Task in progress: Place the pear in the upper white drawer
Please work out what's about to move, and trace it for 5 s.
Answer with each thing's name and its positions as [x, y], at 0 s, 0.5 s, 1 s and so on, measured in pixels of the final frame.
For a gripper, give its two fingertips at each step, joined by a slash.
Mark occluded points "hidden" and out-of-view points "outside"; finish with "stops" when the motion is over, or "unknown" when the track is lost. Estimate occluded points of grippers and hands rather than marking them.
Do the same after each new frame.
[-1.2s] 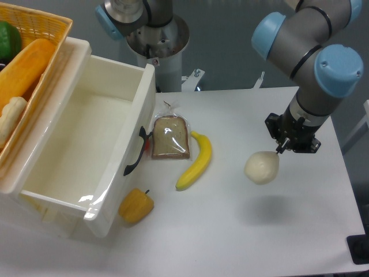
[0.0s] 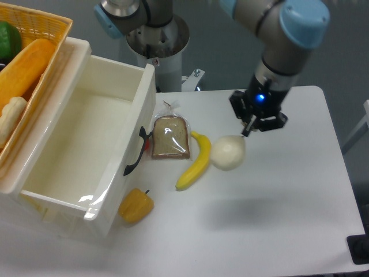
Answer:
pale cream pear: [228, 152] [175, 135] [129, 128] [92, 126] [85, 131] [84, 135] [91, 138] hidden [127, 105] stops
gripper: [248, 133]/[248, 133] [197, 114]/[197, 114] [142, 106]/[142, 106] [118, 109]/[118, 109] [111, 116]/[111, 116] [105, 122]/[102, 119] [104, 126]/[97, 118] [105, 131]/[89, 115] [139, 139]/[115, 123] [221, 161]/[185, 149] [255, 173]/[222, 162]

